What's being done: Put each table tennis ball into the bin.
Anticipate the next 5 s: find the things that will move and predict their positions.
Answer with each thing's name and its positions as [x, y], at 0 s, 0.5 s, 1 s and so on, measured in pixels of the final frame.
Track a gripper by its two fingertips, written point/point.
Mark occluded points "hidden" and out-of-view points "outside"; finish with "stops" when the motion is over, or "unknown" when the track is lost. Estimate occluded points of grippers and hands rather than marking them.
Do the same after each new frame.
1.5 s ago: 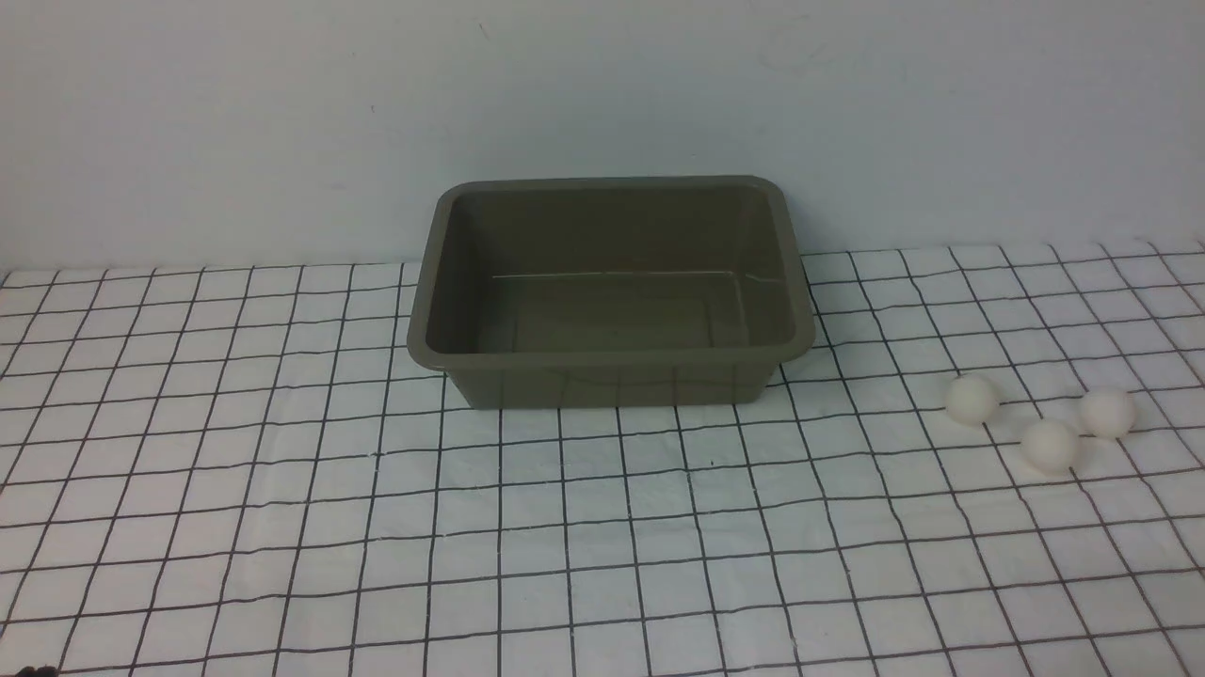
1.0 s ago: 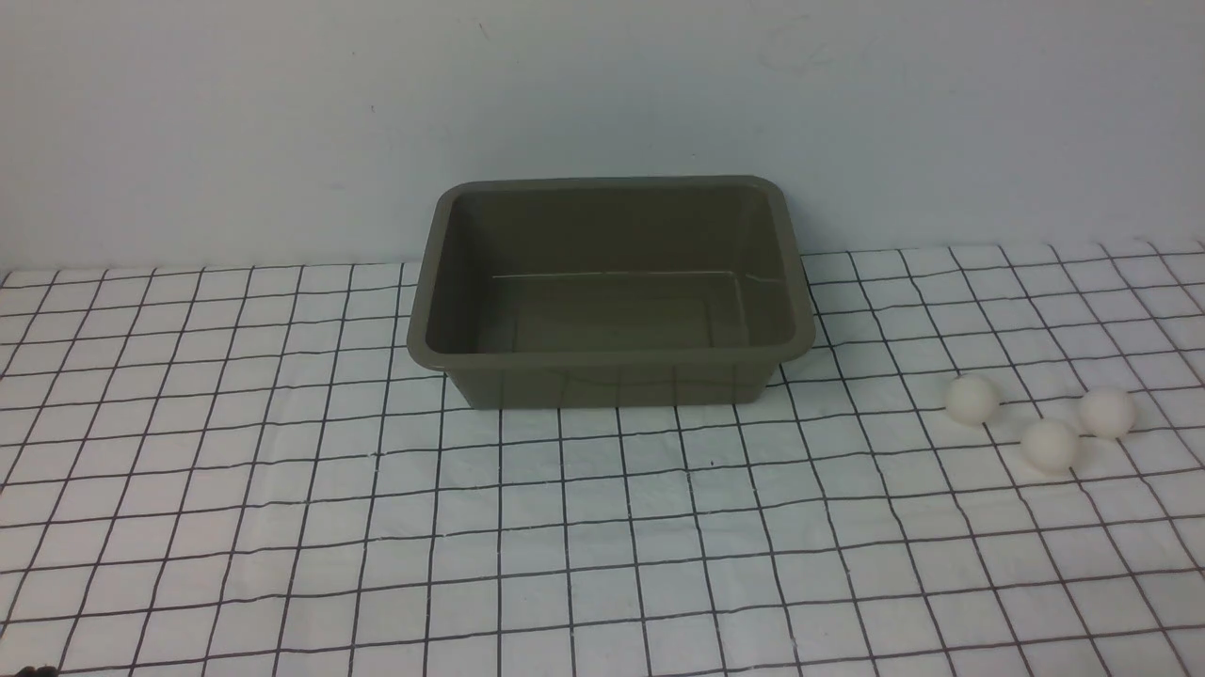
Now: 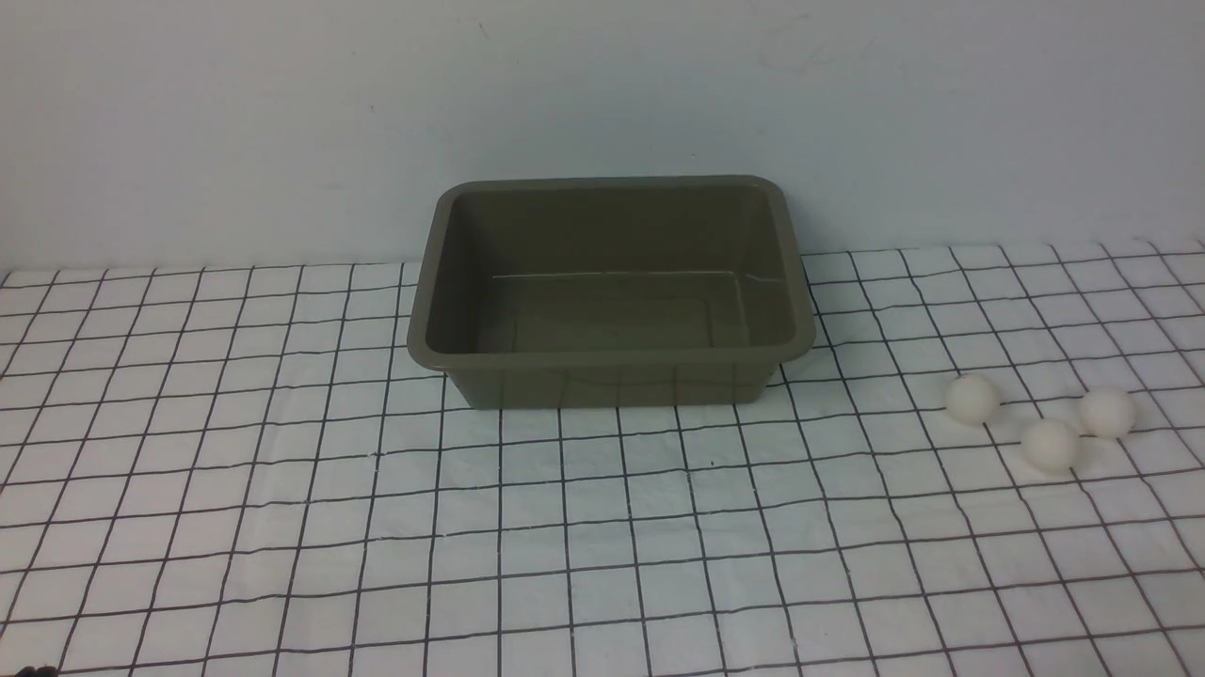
robot's right gripper: outside outside outside outside outside outside [1181, 323]/[1182, 323] [1097, 333]/[1135, 325] [1099, 385]/[1187, 382] [1074, 412]/[1156, 409] [1067, 405]/[1136, 401]

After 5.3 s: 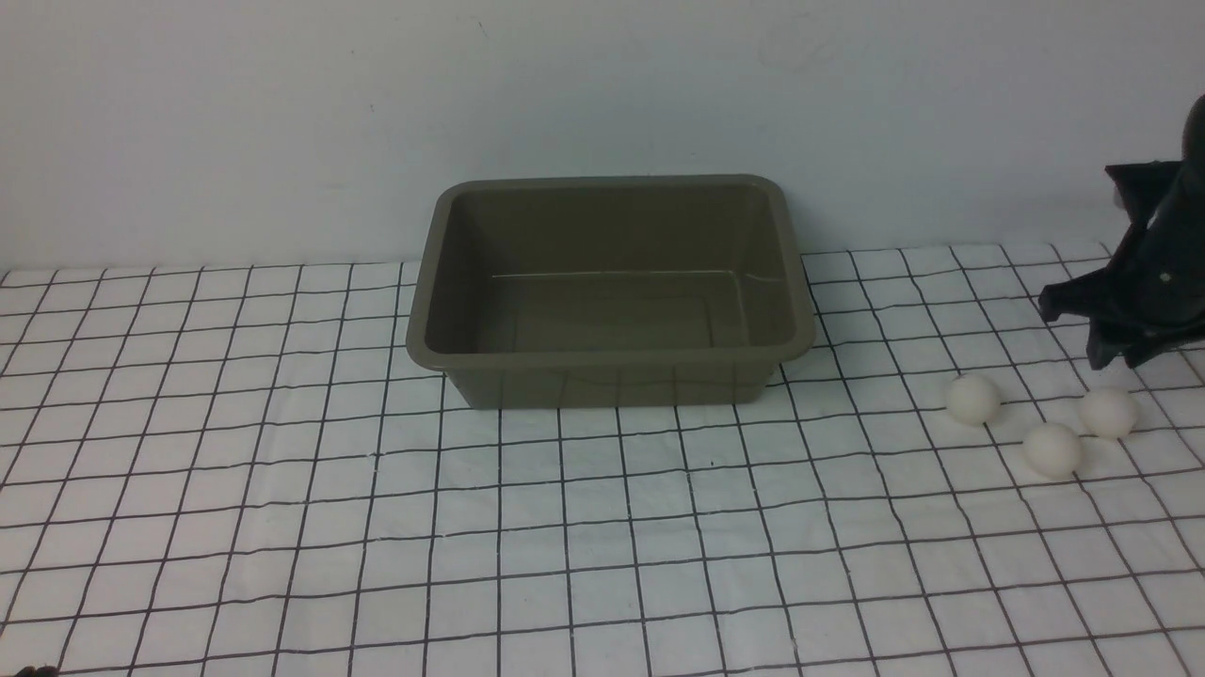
white table tennis ball: [1107, 412] [1107, 412] [1107, 412] [1110, 410] [1021, 233] [864, 248] [732, 304] [729, 343] [728, 319] [727, 294] [727, 299]
robot's right gripper: [1097, 362]/[1128, 360] [1077, 377]/[1134, 374] [1071, 411]/[1131, 407] [1078, 427]/[1131, 423] [1001, 250]/[1049, 251] [713, 239]/[757, 221] [702, 299]/[752, 278] [841, 189]/[907, 167] [966, 334]/[1035, 316] [946, 390]/[1009, 369] [939, 414]/[997, 394]

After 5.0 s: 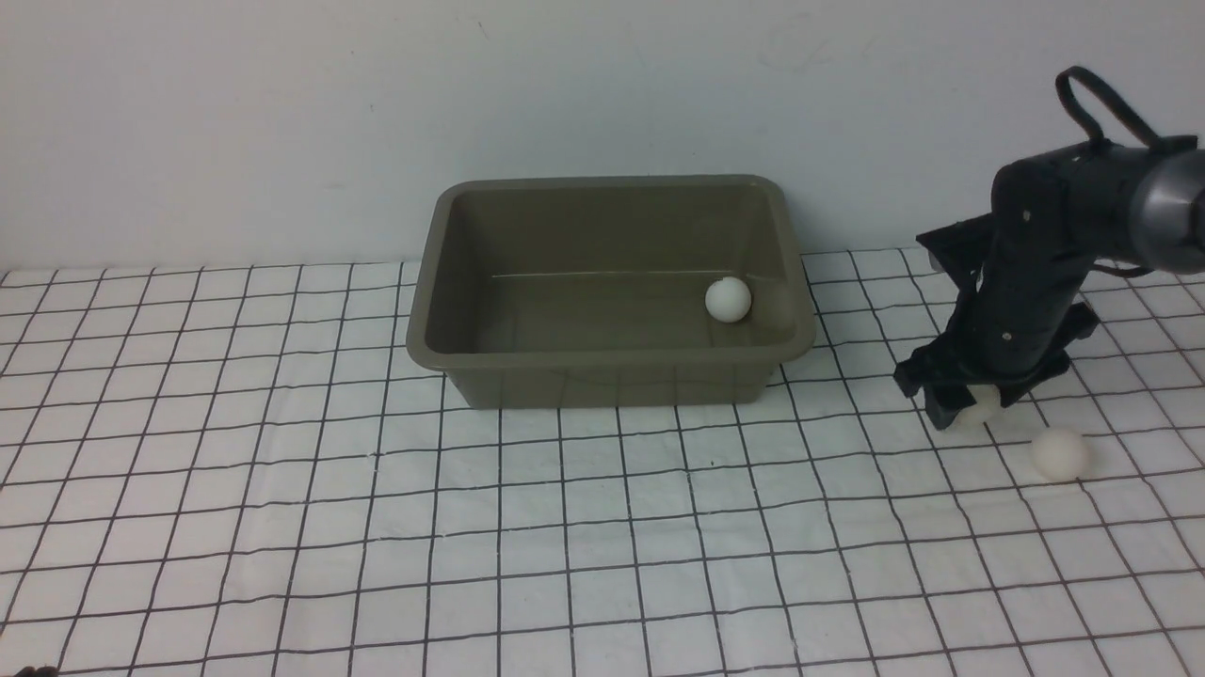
white table tennis ball: [972, 399] [955, 280] [751, 290] [710, 297] [631, 367] [586, 365] [539, 367] hidden [546, 367] [554, 366] [569, 365]
white table tennis ball: [1058, 453] [1058, 453] [1058, 453] [1058, 453] [1058, 453] [1058, 453] [1058, 453] [1058, 453] [1058, 453] [997, 394] [896, 295]
robot's right gripper: [939, 414]/[997, 394] [929, 308]/[976, 294] [683, 253]/[726, 236] [684, 309]/[734, 288] [887, 59]/[955, 34] [1116, 255]/[1198, 232] [1045, 396]/[1115, 377] [1063, 421]/[1131, 413] [1045, 446]/[1110, 439] [1031, 452]/[1088, 446] [990, 368]/[1038, 364]

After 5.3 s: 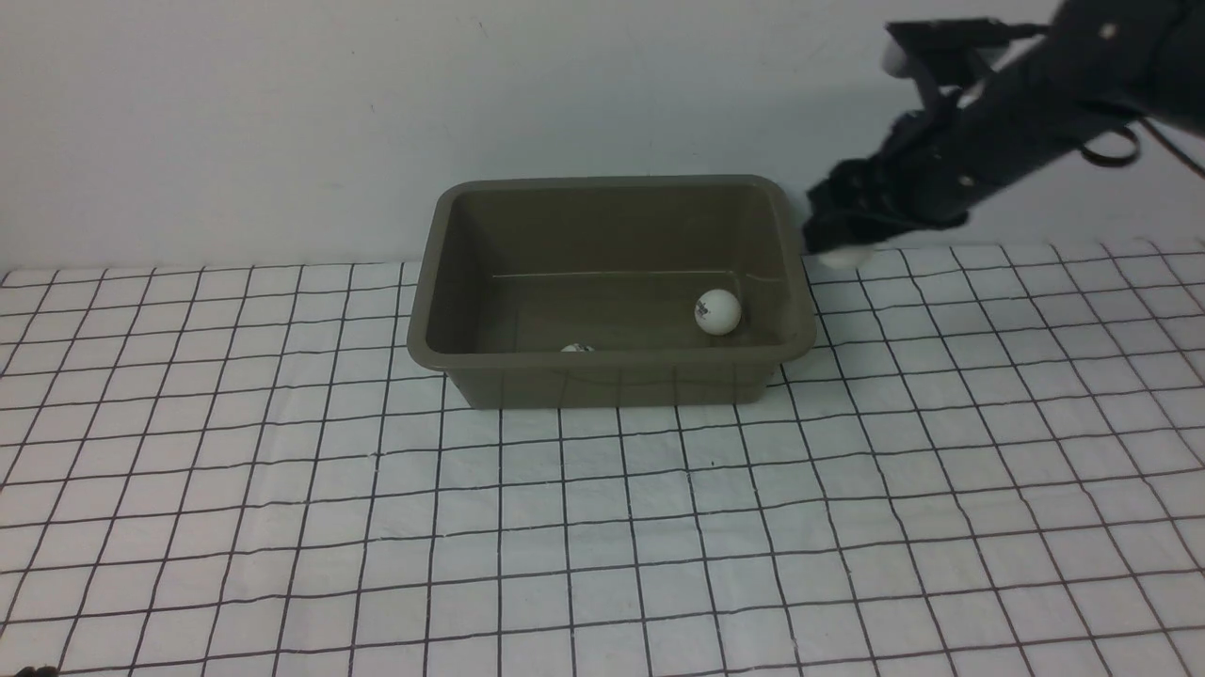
white table tennis ball: [576, 365] [565, 365] [551, 366] stops
white table tennis ball: [842, 243] [720, 287] [713, 335] [686, 334] [638, 304] [596, 286] [580, 307] [596, 334] [618, 352] [622, 341] [626, 329]
robot's right gripper: [813, 236]/[857, 228] [692, 276]/[732, 268] [689, 290]/[730, 279] [767, 95]/[810, 79] [1163, 7]/[1164, 6] [1183, 292]/[1183, 292] [1148, 408]/[1148, 408] [1163, 411]/[1163, 411] outside outside outside

